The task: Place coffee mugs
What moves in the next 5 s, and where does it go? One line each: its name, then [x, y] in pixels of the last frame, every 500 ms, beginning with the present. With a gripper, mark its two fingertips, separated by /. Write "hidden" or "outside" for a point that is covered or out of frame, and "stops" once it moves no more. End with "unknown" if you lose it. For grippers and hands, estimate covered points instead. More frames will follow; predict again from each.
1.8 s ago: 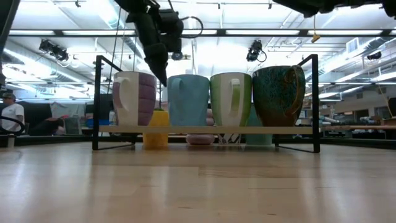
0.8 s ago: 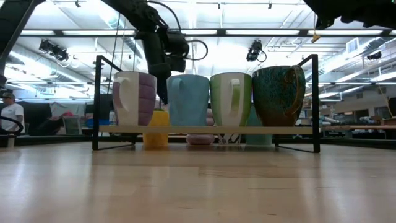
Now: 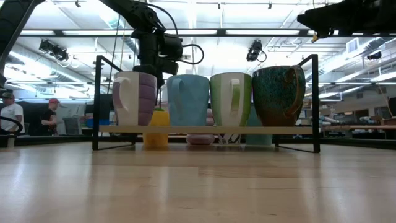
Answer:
yellow mug: [155, 129] [155, 129] [155, 129] [155, 129] [156, 125] [157, 117] [159, 108] [157, 105] [155, 104] [152, 103] [152, 106]
robot's left gripper: [155, 105]/[153, 105] [155, 111]/[151, 113] [154, 117]/[149, 118] [153, 121]/[150, 122] [152, 121]/[152, 122] [156, 107]/[156, 107] [155, 97]/[155, 97] [154, 96]/[154, 96] [152, 95]/[152, 95] [150, 94]/[150, 94] [149, 95]/[148, 93]
robot's right gripper: [303, 16]/[296, 20] [300, 19]/[294, 23] [301, 17]/[294, 21] [301, 16]/[294, 20] [301, 16]/[294, 20] [301, 14]/[294, 18] [303, 11]/[295, 16] [304, 7]/[296, 13] stops

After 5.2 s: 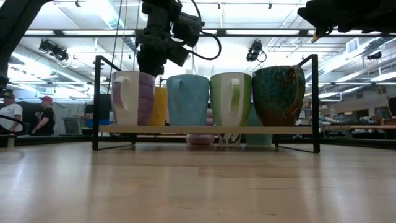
pink ribbed mug: [200, 127] [200, 127] [200, 127] [200, 127] [200, 127] [200, 127] [200, 127] [200, 127] [198, 126] [195, 127] [193, 122]
robot's left gripper: [146, 94]/[145, 92] [145, 94]/[144, 92] [153, 79]/[152, 76] [186, 79]/[186, 78] [199, 90]/[199, 91] [200, 95]/[200, 97] [202, 107]/[201, 109] [195, 114]/[193, 115] [193, 117]/[191, 119] stops
robot's right gripper: [304, 7]/[296, 13] [305, 6]/[296, 12] [305, 6]/[296, 12] [305, 6]/[297, 12] [306, 4]/[297, 10] [304, 5]/[296, 11] [302, 10]/[293, 14] [298, 19]/[290, 22] stops

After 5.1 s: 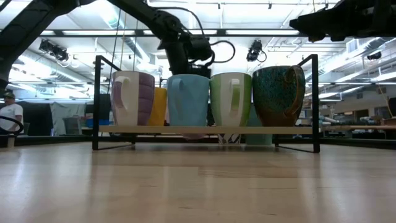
pink ribbed mug: [193, 120] hidden hidden hidden hidden [193, 108] stops
robot's left gripper: [194, 113]/[194, 114] [193, 92]/[193, 91] [194, 86]/[193, 85] [189, 85]/[189, 84] [192, 93]/[192, 92] [197, 93]/[197, 92] [196, 93]/[196, 92] [195, 93]/[196, 91] [194, 93]/[194, 91] [195, 84]/[195, 81] [200, 82]/[200, 81]

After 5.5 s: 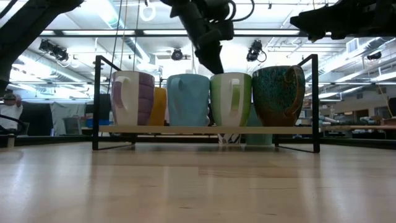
robot's left gripper: [222, 79]/[223, 78] [216, 94]/[217, 93] [210, 96]/[211, 95] [214, 93]/[215, 92] [223, 95]/[224, 95] [224, 101]/[223, 104] [227, 100]/[226, 102] [223, 77]/[224, 76] [194, 79]/[198, 76] [188, 87]/[193, 82] [187, 96]/[190, 92]

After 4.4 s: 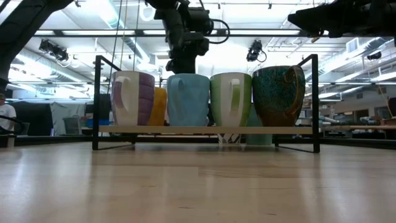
robot's left gripper: [188, 87]/[193, 82] [187, 95]/[190, 91] [188, 96]/[189, 94] [189, 95]/[189, 94] [188, 95]/[188, 95] [189, 95]/[189, 95] [189, 95]/[189, 94] [186, 93]/[186, 92] [188, 83]/[188, 81] [193, 71]/[192, 66] [190, 79]/[192, 72]

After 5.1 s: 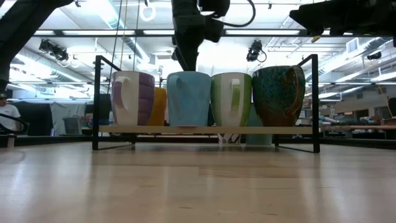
robot's left gripper: [190, 81]/[193, 76] [193, 84]/[196, 80] [185, 96]/[187, 93] [185, 95]/[186, 94] [184, 95]/[184, 94] [184, 95]/[184, 94] [185, 92]/[186, 91] [187, 79]/[188, 76] [205, 62]/[207, 58] [194, 42]/[196, 38] [179, 39]/[181, 36]
robot's right gripper: [297, 11]/[289, 15] [298, 10]/[289, 15] [299, 10]/[289, 14] [299, 9]/[289, 14] [299, 9]/[289, 14] [299, 9]/[289, 14] [299, 9]/[289, 13] [298, 9]/[289, 13] [299, 7]/[290, 11] outside [260, 8]/[261, 13]

